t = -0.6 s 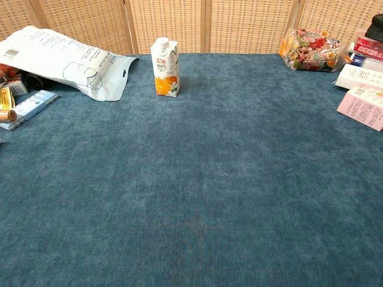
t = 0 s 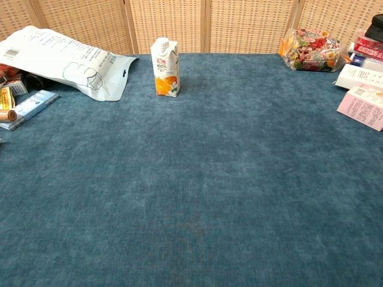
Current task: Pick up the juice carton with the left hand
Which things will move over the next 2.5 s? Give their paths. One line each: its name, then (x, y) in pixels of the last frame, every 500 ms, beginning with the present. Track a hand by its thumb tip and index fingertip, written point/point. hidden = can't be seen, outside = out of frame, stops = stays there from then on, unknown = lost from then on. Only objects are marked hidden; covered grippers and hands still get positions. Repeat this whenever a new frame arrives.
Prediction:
white and orange juice carton: (166, 68) (166, 68) (166, 68) (166, 68) (158, 50) (145, 16)
left robot hand: outside (68, 74)/(72, 23) (130, 76)/(130, 28) (166, 79)/(163, 40) (165, 57)/(158, 25) outside

